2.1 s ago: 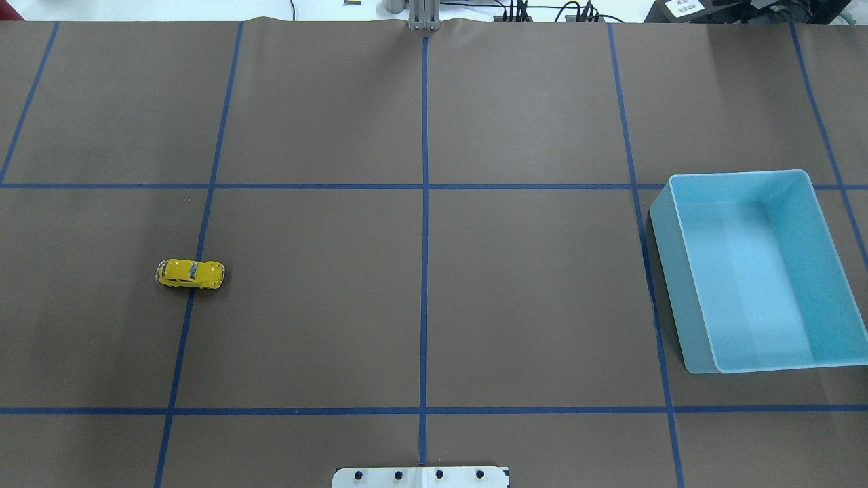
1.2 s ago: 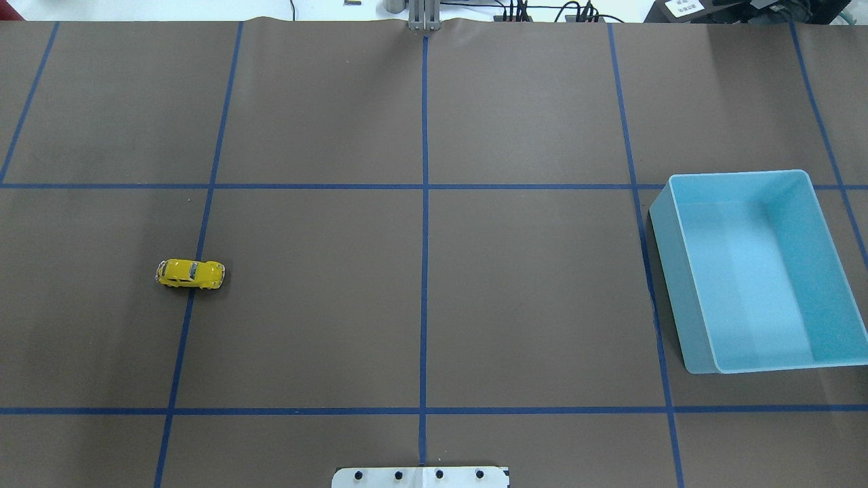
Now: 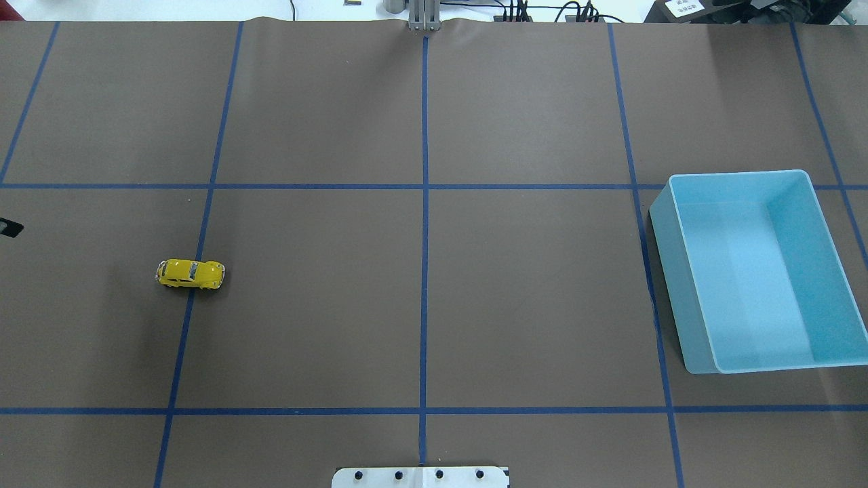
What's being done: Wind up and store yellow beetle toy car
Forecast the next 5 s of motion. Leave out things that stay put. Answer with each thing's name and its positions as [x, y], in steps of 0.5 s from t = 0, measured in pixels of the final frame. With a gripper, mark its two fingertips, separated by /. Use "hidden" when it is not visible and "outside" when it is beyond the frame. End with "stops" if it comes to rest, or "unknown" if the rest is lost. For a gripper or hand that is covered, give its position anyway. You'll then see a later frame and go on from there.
yellow beetle toy car: [191, 274] [191, 274] [191, 274] [191, 274] [191, 274] [191, 274] [191, 275] [192, 278] [194, 280] [216, 272] [235, 265]
robot's left gripper: outside/[11, 225] [62, 241]/[77, 276] [127, 259]/[134, 302] [144, 245]/[145, 294] [167, 250]/[158, 300] [176, 250]/[167, 299] [183, 248]/[175, 296] [188, 259]/[180, 304] [192, 270]/[187, 297] [214, 261]/[209, 285] [243, 254]/[238, 277]

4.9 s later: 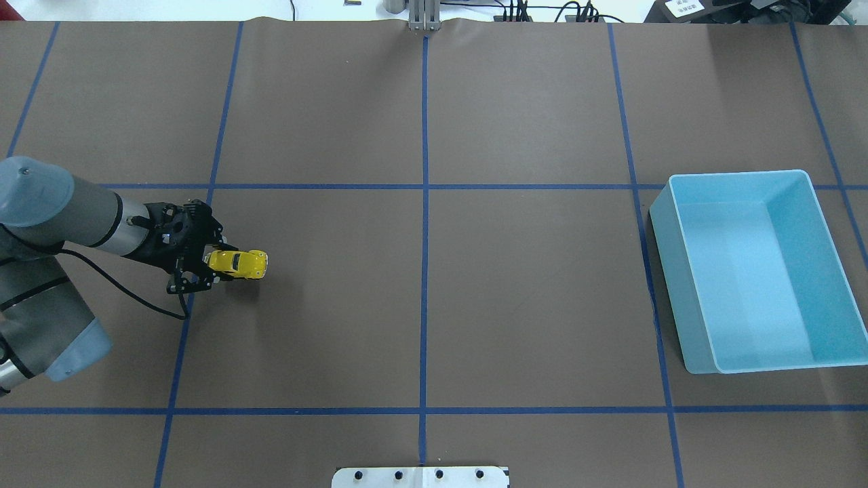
yellow beetle toy car: [235, 264] [240, 269] [238, 273] [225, 276] [210, 278] [198, 279] [188, 282] [175, 286] [163, 285] [156, 287] [148, 290]
robot's left gripper: [240, 254]/[234, 278] [249, 261]/[243, 284] [241, 265]/[235, 288] [229, 267]/[222, 290] [215, 269]/[208, 292] [200, 270]/[193, 293] [191, 274]/[183, 297] [179, 277]/[172, 300] [167, 275]/[159, 298] [158, 278]/[151, 301] [150, 281]/[143, 303]

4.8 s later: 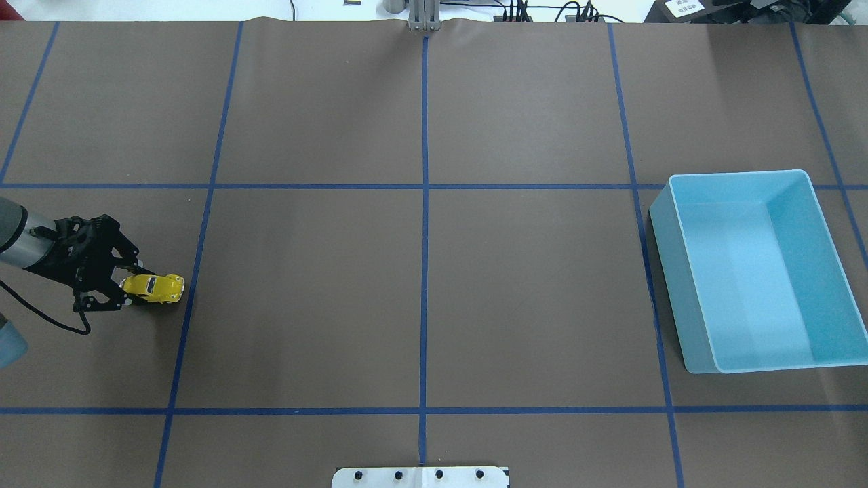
yellow beetle toy car: [152, 289] [143, 291] [136, 290] [129, 292] [123, 293] [135, 293] [195, 293] [275, 292] [350, 291] [357, 291] [363, 291]
robot's left gripper: [155, 279]/[147, 302] [144, 282]/[137, 305] [138, 282]/[130, 304] [134, 281]/[126, 304] [126, 284]/[118, 307] [125, 277]/[113, 311] [120, 264]/[104, 311] [116, 257]/[102, 304] [67, 230]/[64, 274] outside outside

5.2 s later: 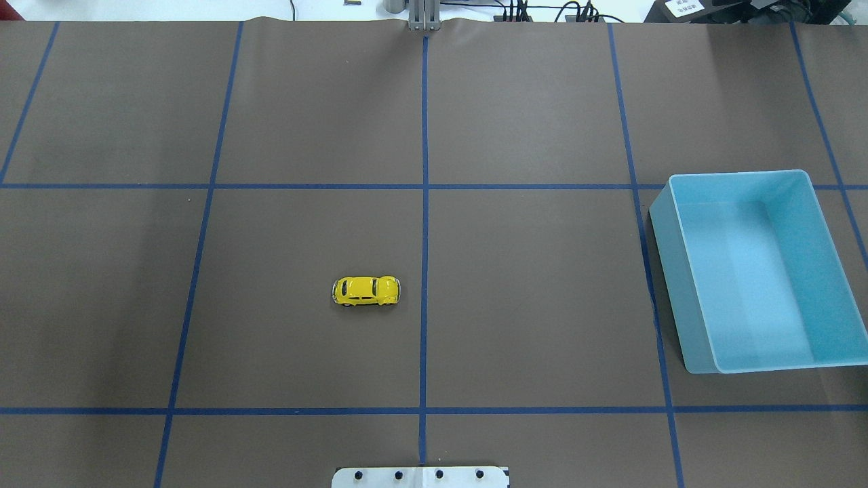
robot's right gripper: outside [804, 142]/[842, 106] [634, 176]/[655, 134] [539, 192]/[551, 144] [463, 229]/[461, 178] [414, 243]/[410, 193] [383, 258]/[384, 207] [374, 277]/[379, 228] [365, 304]/[370, 254] [367, 318]/[370, 269] [373, 324]/[376, 276]

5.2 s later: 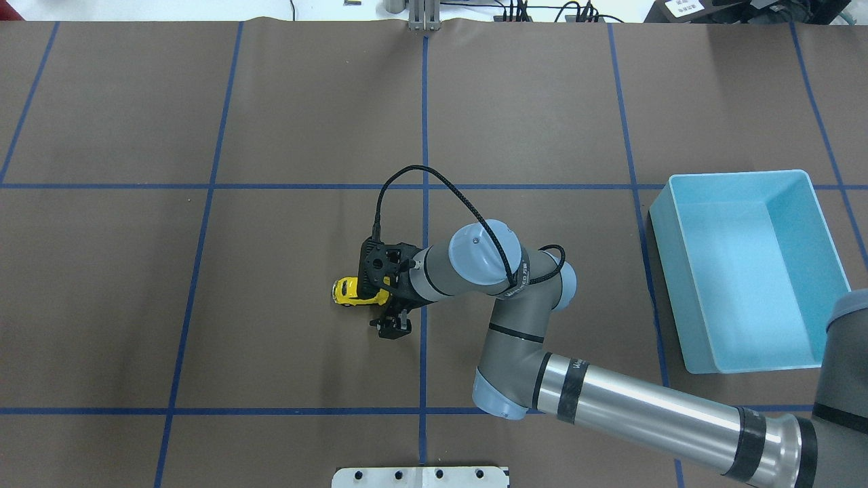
yellow beetle toy car: [366, 291] [366, 289] [376, 259] [413, 211] [480, 166] [591, 166] [681, 192] [757, 223] [776, 271] [768, 328] [768, 329]
robot's right gripper: [373, 323]/[376, 278] [374, 317]/[377, 278] [378, 284]/[381, 258] [422, 219]/[426, 193] [501, 169]/[508, 144] [589, 189]/[598, 162] [682, 210]/[694, 183] [758, 241]/[768, 215] [787, 247]/[795, 221] [822, 224]/[845, 185] outside

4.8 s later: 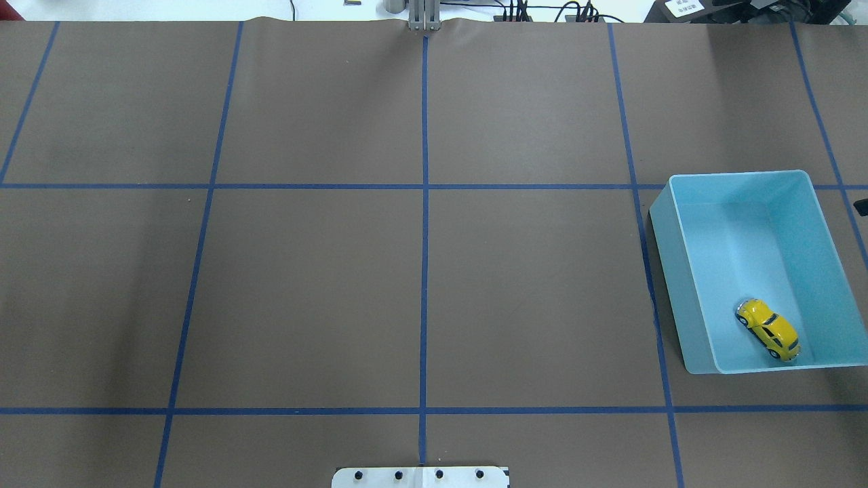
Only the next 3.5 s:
robot's right gripper: [852, 206]/outside outside outside outside outside stops

